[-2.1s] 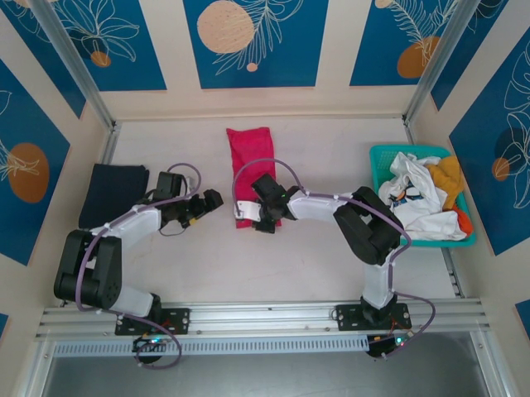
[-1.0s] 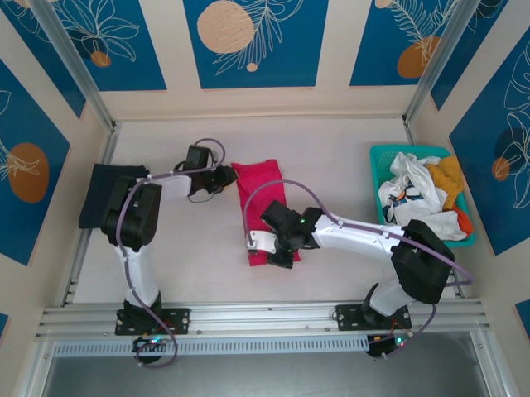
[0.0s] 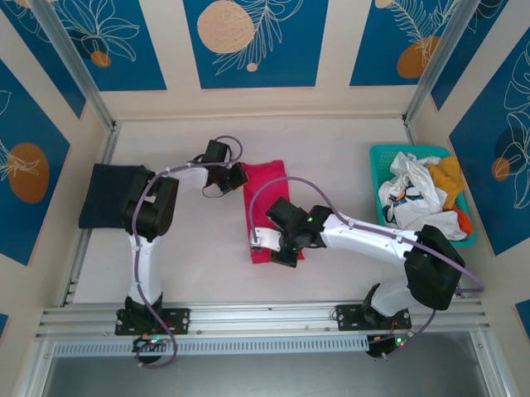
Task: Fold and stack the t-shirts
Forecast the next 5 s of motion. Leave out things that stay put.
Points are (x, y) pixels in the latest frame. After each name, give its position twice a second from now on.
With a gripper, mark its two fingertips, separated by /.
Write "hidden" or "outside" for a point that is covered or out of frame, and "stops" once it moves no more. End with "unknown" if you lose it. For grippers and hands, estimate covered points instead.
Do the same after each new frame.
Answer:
robot's left gripper: (248, 182)/(248, 182) (252, 200)/(252, 200) (251, 202)/(251, 202) (250, 202)/(250, 202) (250, 202)/(250, 202) (250, 202)/(250, 202) (250, 202)/(250, 202) (247, 203)/(248, 202) (223, 208)/(237, 199) (239, 201)/(248, 197) (238, 204)/(242, 202)
robot's right gripper: (273, 257)/(273, 257) (274, 242)/(275, 241) (273, 207)/(273, 206) (266, 192)/(266, 191) (264, 189)/(264, 188) (263, 185)/(264, 184) (262, 183)/(262, 182) (263, 185)/(268, 169) (267, 172)/(281, 161) (273, 182)/(287, 181) (274, 180)/(284, 179)

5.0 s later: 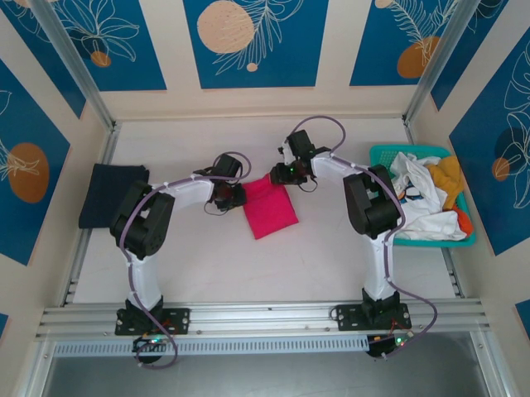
red t-shirt: (268, 206) (272, 206) (272, 205) (272, 204) (272, 204) (271, 204) (268, 203) (260, 202) (252, 202) stops
robot's left gripper: (238, 204)/(242, 202) (237, 203)/(249, 199) (239, 187)/(258, 181) (250, 186)/(259, 182) (252, 187)/(260, 184) (236, 184)/(252, 179) (247, 186)/(252, 185) (239, 182)/(240, 182) (221, 186)/(239, 179) (217, 203)/(235, 194) (231, 201)/(245, 194)
robot's right gripper: (274, 180)/(284, 179) (281, 173)/(300, 173) (277, 194)/(293, 195) (275, 200)/(290, 202) (271, 197)/(286, 199) (271, 196)/(285, 199) (268, 197)/(283, 199) (259, 200)/(274, 204) (259, 182)/(277, 185) (266, 181)/(274, 183) (265, 188)/(280, 191)

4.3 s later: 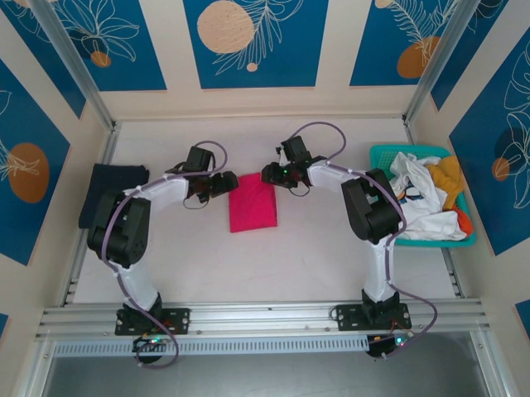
red t-shirt: (252, 202) (252, 201) (252, 201) (253, 200) (223, 200) (192, 199) (162, 198) (148, 195) (134, 191) (123, 189) (118, 190)
robot's left gripper: (217, 193)/(236, 185) (225, 200)/(242, 191) (235, 202)/(247, 196) (243, 200)/(249, 196) (244, 198)/(245, 198) (211, 193)/(212, 193) (162, 189)/(163, 189) (132, 175)/(133, 175) (122, 172)/(123, 172) (116, 178)/(117, 178) (107, 180)/(107, 181)
robot's right gripper: (264, 178)/(274, 180) (264, 182)/(279, 185) (264, 196)/(272, 198) (261, 196)/(267, 198) (255, 193)/(272, 198) (250, 197)/(267, 193) (229, 209)/(243, 197) stops

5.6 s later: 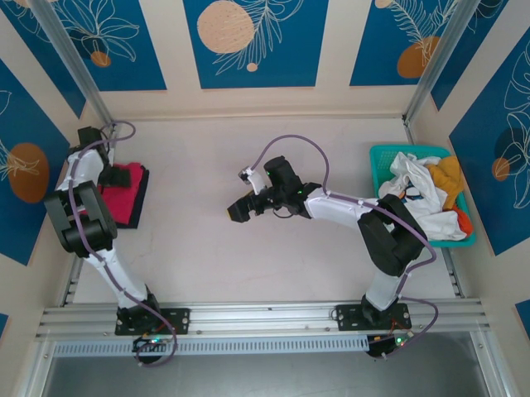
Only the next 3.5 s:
robot's left gripper: (94, 186)/(123, 185) (90, 170)/(121, 163) (100, 190)/(127, 179) (104, 192)/(127, 176) (111, 171)/(138, 158) (147, 201)/(174, 198) (163, 190)/(190, 193) (162, 188)/(189, 191)
robot's right gripper: (227, 212)/(242, 200) (227, 212)/(242, 200) (228, 215)/(244, 203) (229, 215)/(245, 203) (256, 198)/(277, 186) (324, 185)/(351, 181) (333, 185)/(359, 184) (332, 187)/(357, 186)

